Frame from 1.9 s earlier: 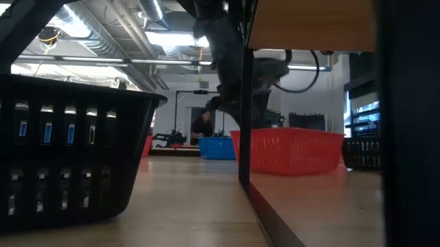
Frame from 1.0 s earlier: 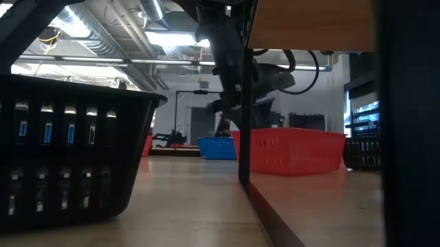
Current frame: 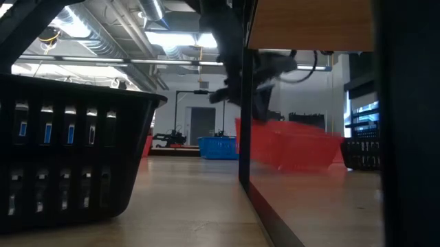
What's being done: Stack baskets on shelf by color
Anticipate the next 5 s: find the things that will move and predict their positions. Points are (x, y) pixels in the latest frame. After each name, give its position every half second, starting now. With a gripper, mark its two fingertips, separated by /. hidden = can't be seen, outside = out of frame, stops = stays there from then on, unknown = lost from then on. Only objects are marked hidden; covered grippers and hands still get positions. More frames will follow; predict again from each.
red plastic basket: (289, 145) (289, 90) (291, 46) hidden hidden hidden hidden hidden hidden hidden hidden
robot's left gripper: (262, 129)/(262, 128) (269, 64)/(269, 64) (272, 25)/(272, 25) outside outside outside outside outside outside outside outside

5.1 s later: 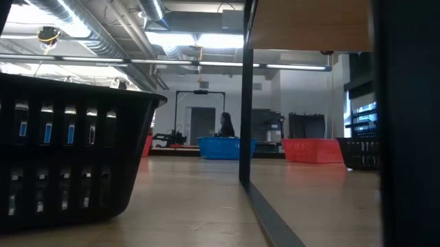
robot's left gripper: outside outside outside outside outside outside outside outside (105, 16)/(109, 13) (69, 84)/(75, 83) (60, 116)/(66, 116)

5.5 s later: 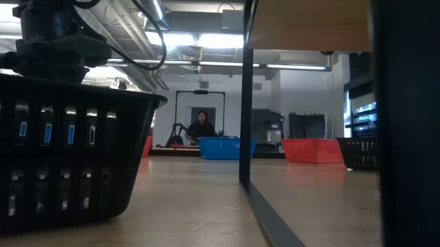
blue plastic basket: (49, 143) (49, 143) (49, 143) (105, 90) (178, 51) (211, 36) (219, 25) (221, 24) (230, 21) (236, 14) (239, 14)
robot's left gripper: (59, 117)/(64, 117) (52, 129)/(57, 130) (46, 142)/(47, 142) (101, 78)/(101, 78) (170, 50)/(170, 50) (197, 42)/(197, 42) (207, 31)/(207, 31) (206, 35)/(206, 35) (217, 32)/(217, 32) (228, 24)/(228, 24) (232, 26)/(232, 26)

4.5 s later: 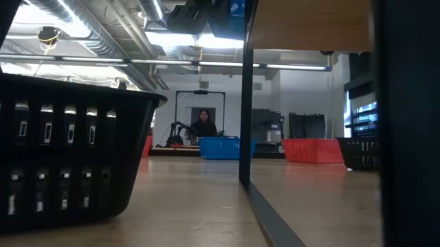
blue plastic basket: (236, 14) (239, 14) (245, 8) (245, 5) (245, 6) (247, 7) (249, 8) (251, 9) (252, 10) (253, 10) (250, 16)
robot's left gripper: (228, 24)/(228, 24) (232, 26)/(232, 26) (241, 21)/(240, 25) (242, 14)/(241, 18) (242, 14)/(241, 18) (245, 18)/(245, 22) (249, 22)/(249, 25) (249, 22)/(249, 25) (253, 25)/(254, 29) (253, 25)/(254, 30) (262, 13)/(263, 18)

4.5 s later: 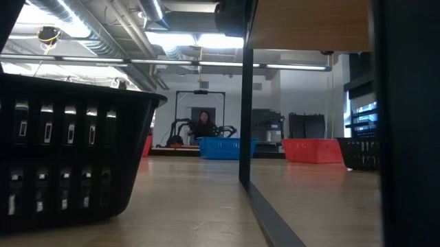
blue plastic basket: (253, 10) (250, 16) (246, 21) hidden hidden hidden hidden hidden hidden hidden hidden
robot's left gripper: (253, 25)/(254, 30) (262, 13)/(263, 18) outside outside outside outside outside outside outside outside (92, 19)/(97, 7)
robot's right gripper: outside outside (264, 7)/(265, 7) outside outside outside outside outside outside outside outside

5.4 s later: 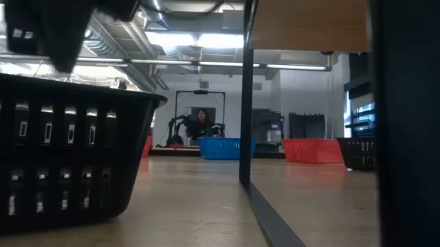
black plastic basket: (69, 152) (65, 152) (60, 151) (74, 131) (114, 80) (170, 38) (211, 17) (213, 21) (215, 21) (217, 21) (220, 20)
robot's left gripper: (73, 77)/(77, 65) (59, 116)/(59, 108) (53, 146)/(52, 140) (67, 147)/(67, 146) (101, 84)/(101, 84) (180, 14)/(180, 14) outside (209, 4)/(209, 4) (208, 2)/(208, 2) outside outside

